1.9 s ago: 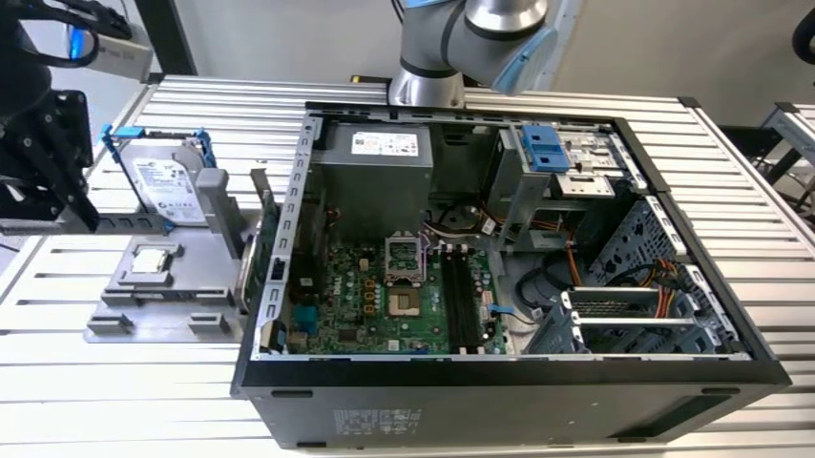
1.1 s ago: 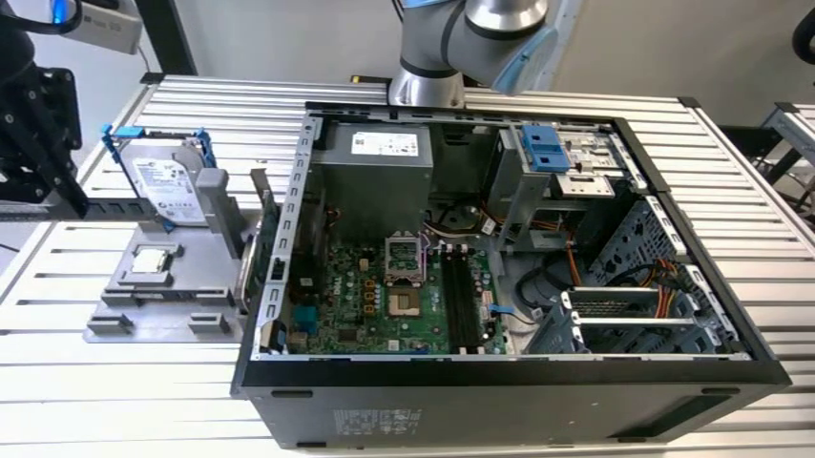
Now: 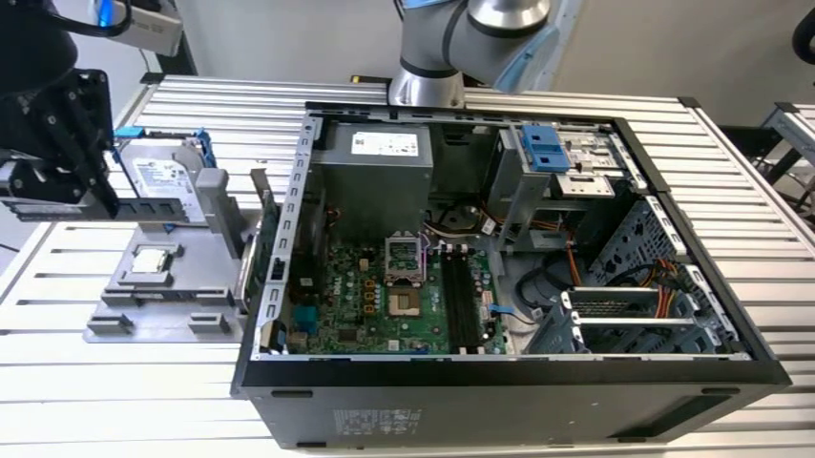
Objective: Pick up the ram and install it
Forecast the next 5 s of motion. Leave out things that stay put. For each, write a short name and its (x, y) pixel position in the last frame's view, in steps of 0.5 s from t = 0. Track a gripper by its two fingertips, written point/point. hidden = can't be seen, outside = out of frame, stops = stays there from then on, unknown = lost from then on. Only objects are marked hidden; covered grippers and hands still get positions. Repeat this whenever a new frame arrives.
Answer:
black RAM stick: (99, 210) (120, 210) (141, 210) (162, 210) (184, 210) (207, 211) (229, 211) (255, 211) (283, 212) (312, 212) (340, 212)
gripper: (105, 211)/(105, 211) (125, 211)/(125, 211) (149, 211)/(149, 211) (172, 212)/(172, 212) (190, 212)/(190, 212) (213, 212)/(213, 212) (239, 212)/(239, 212) (267, 213)/(267, 213) (295, 213)/(295, 213) (322, 213)/(322, 213) (350, 214)/(350, 214)

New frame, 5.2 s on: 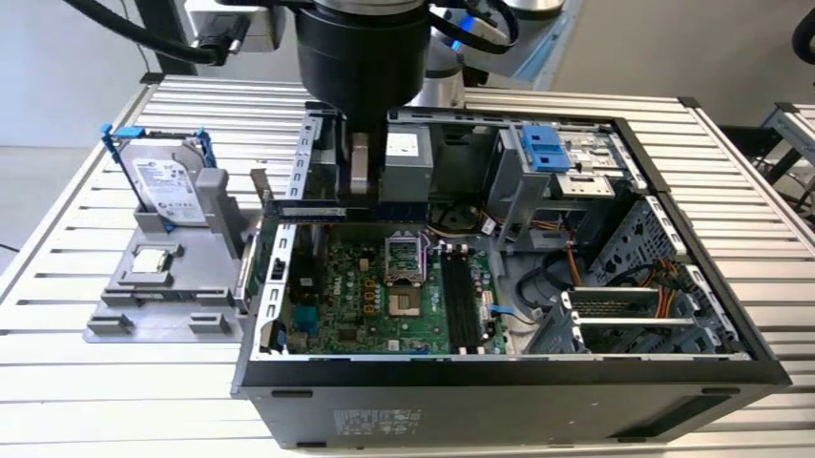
black RAM stick: (352, 212) (377, 212) (402, 211) (430, 212) (457, 212) (485, 212) (507, 213) (529, 214) (551, 215) (572, 216) (576, 216)
gripper: (360, 214)/(360, 214) (387, 214)/(387, 214) (414, 214)/(414, 214) (439, 214)/(439, 214) (466, 215)/(466, 215) (490, 215)/(490, 215) (515, 215)/(515, 215) (540, 215)/(540, 215) (563, 216)/(563, 216) (579, 216)/(579, 216) (594, 216)/(594, 216)

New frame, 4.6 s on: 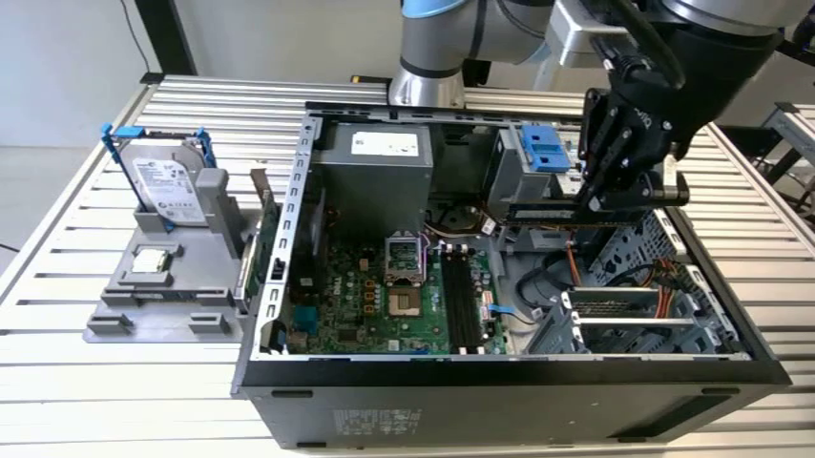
black RAM stick: (577, 216) (575, 216) (573, 216) (572, 216) (558, 207) (545, 198) (531, 188) stops
gripper: (582, 216)/(582, 216) (597, 216)/(597, 216) (599, 216)/(599, 216) (577, 217)/(577, 217) (555, 211)/(555, 211) (542, 203)/(542, 203) (534, 191)/(534, 191) stops

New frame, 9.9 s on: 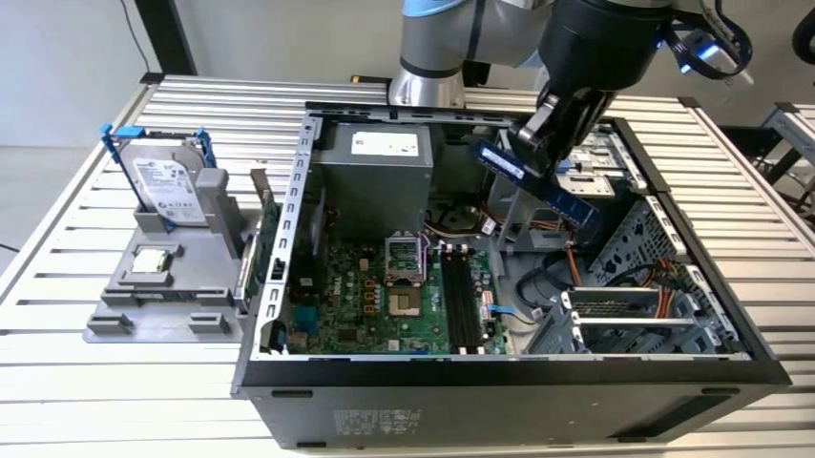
black RAM stick: (536, 182) (537, 182) (538, 182) (538, 182) (539, 182) (538, 182) (537, 184) (536, 186) (534, 188) (532, 193) (529, 201)

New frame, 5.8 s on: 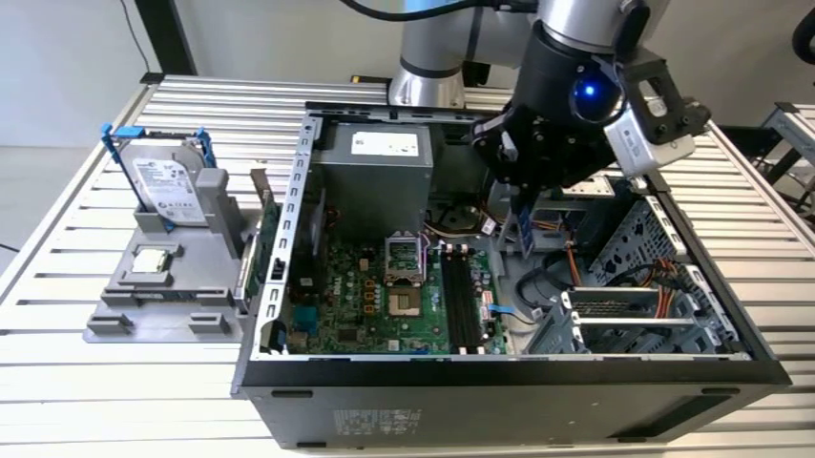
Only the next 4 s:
black RAM stick: (523, 214) (520, 218) (517, 222) (515, 227) (513, 234) (511, 241) (509, 248) (506, 255) (504, 262)
gripper: (521, 208)/(521, 208) (518, 212)/(518, 212) (515, 218)/(515, 218) (514, 219)/(514, 219) (512, 225)/(512, 225) (510, 231)/(510, 231) (507, 236)/(507, 236) (505, 242)/(505, 242) (504, 250)/(504, 250)

